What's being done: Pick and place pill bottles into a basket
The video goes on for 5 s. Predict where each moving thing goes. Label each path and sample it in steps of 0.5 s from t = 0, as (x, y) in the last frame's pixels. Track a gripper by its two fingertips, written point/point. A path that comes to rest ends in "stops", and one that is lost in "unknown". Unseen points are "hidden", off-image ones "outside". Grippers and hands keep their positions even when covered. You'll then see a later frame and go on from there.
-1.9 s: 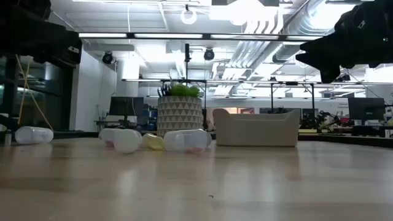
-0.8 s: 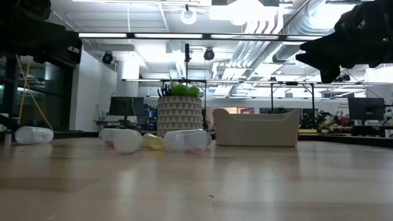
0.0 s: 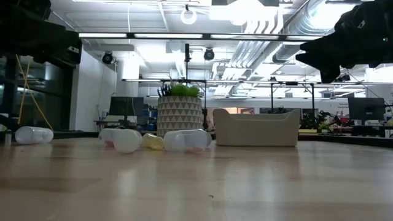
robot's left gripper: (79, 37)/(64, 29) (79, 37)/(64, 29) (87, 42)/(74, 35) (94, 58)/(85, 51) (94, 58)/(86, 51) (94, 58)/(86, 51) (94, 60)/(86, 53) stops
robot's right gripper: (300, 48)/(296, 57) (300, 48)/(296, 57) (300, 48)/(296, 57) (300, 48)/(296, 57) (301, 43)/(297, 55) (293, 17)/(291, 34) (260, 5)/(265, 21) (230, 7)/(238, 25) (209, 16)/(220, 36) (196, 54)/(210, 71) (191, 93)/(209, 108)

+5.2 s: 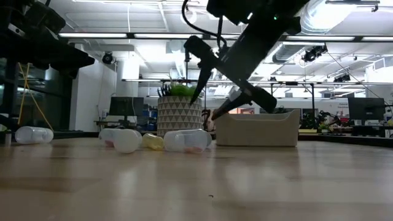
small translucent white pill bottle: (201, 139) (201, 139) (208, 139) (212, 139) (212, 139) (209, 133) (203, 104) (243, 83) (259, 108) (262, 122) hidden
robot's right gripper: (192, 102)/(211, 116) (194, 117)/(213, 129) (195, 131)/(214, 143) (197, 138)/(218, 149) (207, 144)/(221, 151) (199, 140)/(212, 147) (188, 86)/(198, 95) (237, 85)/(248, 90) (252, 112)/(263, 114) (253, 129)/(265, 130) (244, 126)/(262, 129)

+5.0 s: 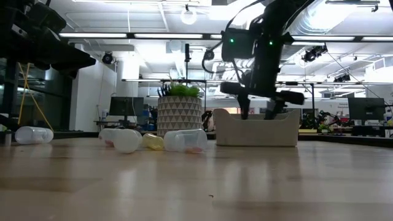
translucent bottle with red pills: (185, 141) (185, 141) (185, 141) (185, 141) (185, 130) (183, 76) (241, 105) hidden hidden hidden hidden
robot's left gripper: (95, 62)/(89, 56) (96, 63)/(90, 57) (97, 63)/(91, 57) (97, 64)/(91, 57) (97, 64)/(91, 57) (97, 64)/(91, 58) (97, 64)/(91, 58) (97, 64)/(91, 58) (97, 64)/(91, 58) (100, 64)/(97, 59) (101, 69)/(102, 64)
robot's right gripper: (244, 126)/(262, 129) (182, 53)/(192, 65) (175, 79)/(184, 88) (178, 120)/(189, 124) (183, 140)/(193, 141) (180, 78)/(188, 81) (237, 106)/(247, 107) (235, 123)/(249, 126) (189, 33)/(199, 47) outside outside

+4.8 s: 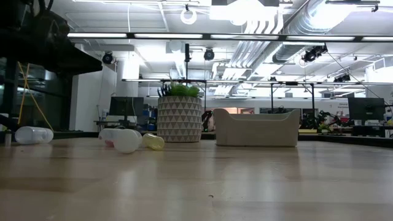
robot's left gripper: (101, 68)/(101, 63) (101, 70)/(102, 64) (100, 71)/(102, 65) (100, 71)/(102, 65) (103, 42)/(103, 31) (88, 14)/(87, 3) (94, 44)/(98, 35) (67, 76)/(78, 71) (30, 90)/(53, 90) (34, 103)/(64, 105) (80, 115)/(108, 109)
robot's right gripper: outside (264, 7)/(264, 8) (298, 30)/(298, 30) (304, 62)/(303, 62) (301, 68)/(301, 68) (301, 68)/(301, 68) (303, 74)/(303, 74) (303, 74)/(303, 74) (303, 74)/(303, 74) (303, 75)/(303, 75) (303, 77)/(303, 77)

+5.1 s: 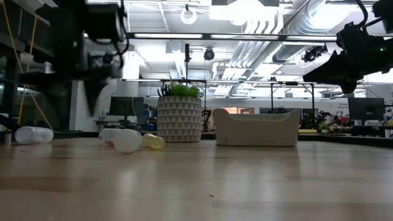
clear pill bottle with white cap: (34, 135) (34, 135) (34, 135) (34, 135) (40, 135) (45, 135) (92, 120) (181, 87) (225, 82) (228, 89) (228, 97)
robot's left gripper: (61, 120)/(90, 118) (35, 114)/(59, 120) (27, 117)/(50, 126) (28, 123)/(49, 134) (30, 134)/(50, 146) (36, 136)/(50, 146) (70, 126)/(82, 133) (194, 83)/(203, 77) (224, 97)/(237, 88) stops

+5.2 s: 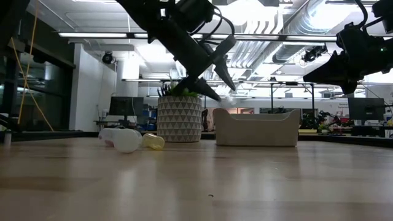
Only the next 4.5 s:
translucent bottle with pink pills: (115, 138) (115, 138) (115, 138) (115, 138) (115, 138) (118, 138) (122, 131) (126, 119) (210, 68) (238, 75)
robot's left gripper: (219, 100)/(235, 88) (214, 99)/(229, 81) (120, 113)/(114, 109) (134, 116)/(118, 113) (125, 124)/(107, 122) (124, 137)/(105, 138) (122, 138)/(108, 139) (129, 120)/(122, 119) (217, 69)/(219, 64) (239, 75)/(247, 69)

